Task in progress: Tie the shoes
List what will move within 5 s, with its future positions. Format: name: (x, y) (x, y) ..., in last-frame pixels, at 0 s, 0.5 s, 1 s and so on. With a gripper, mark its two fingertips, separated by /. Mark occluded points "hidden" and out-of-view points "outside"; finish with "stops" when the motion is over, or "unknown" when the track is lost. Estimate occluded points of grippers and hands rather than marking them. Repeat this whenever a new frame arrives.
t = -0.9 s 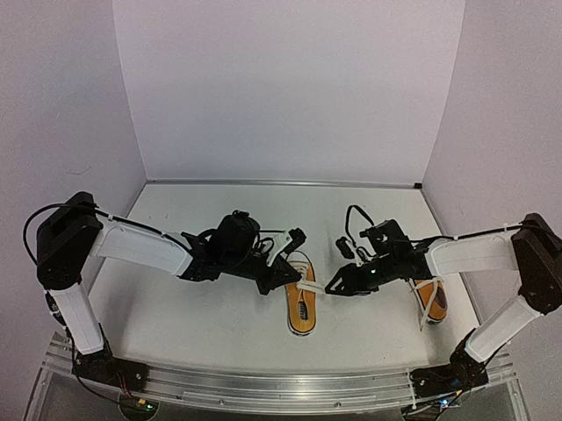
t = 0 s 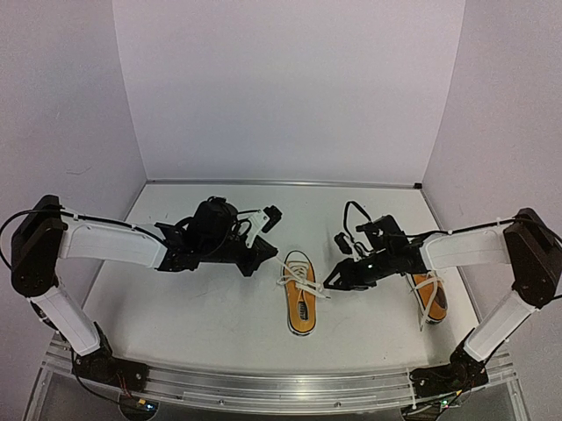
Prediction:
left gripper: (278, 251)/(277, 253) (271, 250)/(270, 252) (266, 249)/(266, 252) (265, 250)/(264, 252) (262, 264)/(261, 267) (265, 279)/(264, 284) (270, 276)/(270, 281) (274, 274)/(273, 279) (280, 279)/(279, 283) (285, 280)/(285, 284) (278, 277)/(278, 280)
right gripper: (323, 284)/(325, 288) (317, 282)/(318, 285) (309, 283)/(310, 286) (307, 283)/(308, 286) (311, 278)/(312, 281) (313, 279)/(314, 281) (312, 284)/(313, 287) (311, 283)/(313, 287) (311, 281)/(313, 285) (312, 281)/(314, 284) (319, 282)/(320, 285)

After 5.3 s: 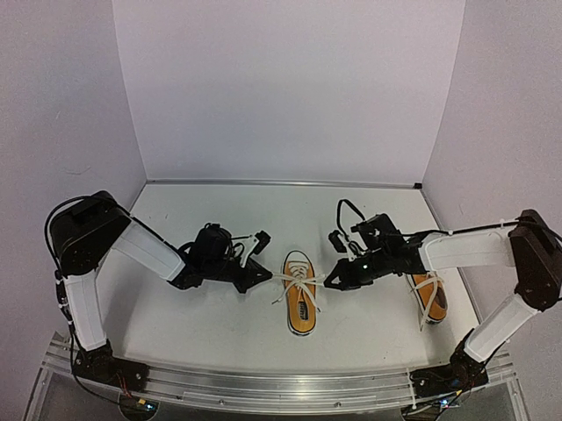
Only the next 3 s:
left gripper: (272, 275)/(272, 277) (269, 268)/(269, 271) (268, 271)/(268, 273) (266, 271)/(266, 274) (260, 255)/(260, 258) (251, 233)/(251, 237) (243, 212)/(242, 217)
right gripper: (324, 283)/(325, 286) (332, 282)/(333, 285) (333, 285)/(334, 288) (330, 288)/(332, 291) (331, 275)/(332, 279) (333, 257)/(334, 261) (335, 240)/(335, 245)

